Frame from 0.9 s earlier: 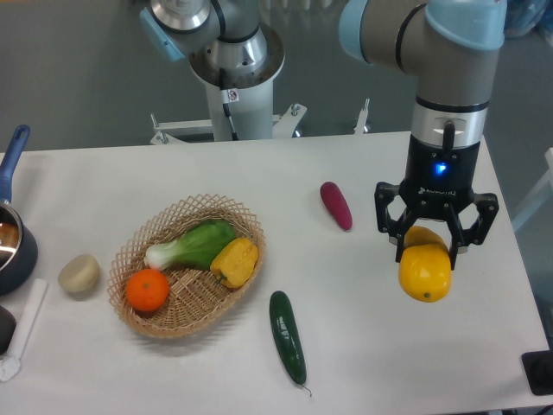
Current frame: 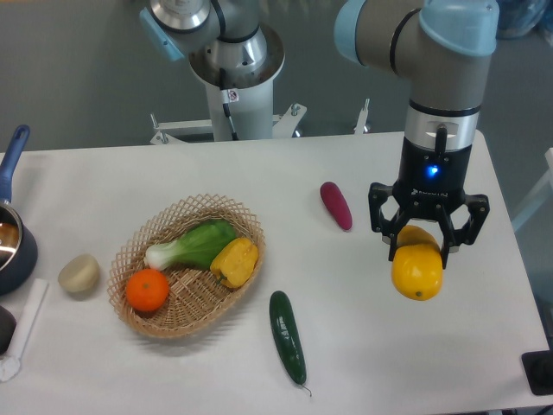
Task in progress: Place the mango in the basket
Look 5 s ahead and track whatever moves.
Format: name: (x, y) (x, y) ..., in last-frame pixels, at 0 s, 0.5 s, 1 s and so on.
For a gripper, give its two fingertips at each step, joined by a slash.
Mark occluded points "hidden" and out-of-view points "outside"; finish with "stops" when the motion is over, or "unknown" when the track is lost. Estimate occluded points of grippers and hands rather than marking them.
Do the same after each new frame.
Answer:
yellow mango: (416, 264) (407, 271) (353, 299) (283, 307) (217, 282) (175, 265) (170, 257) (168, 250) (166, 246) (165, 242) (162, 231)
gripper: (440, 260)/(416, 257) (432, 267)/(409, 264) (378, 293)/(357, 293) (316, 303)/(295, 302) (227, 276)/(210, 270) (198, 263)/(181, 257) (194, 255)/(176, 250) (194, 249)/(170, 242) (195, 242)/(165, 233) (196, 243)/(163, 232) (206, 244)/(162, 232)

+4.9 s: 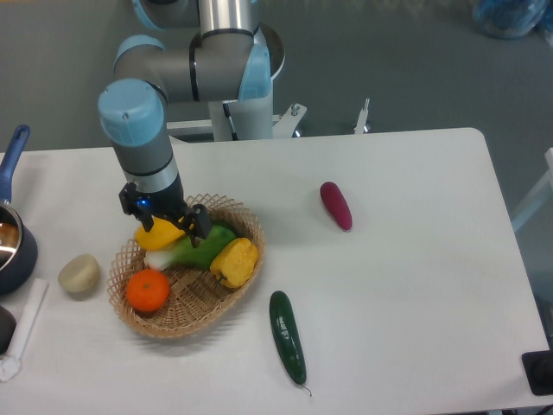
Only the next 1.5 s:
gripper: (204, 243)/(160, 231) (291, 255)/(238, 248) (381, 248)/(324, 235) (402, 190)/(346, 174)

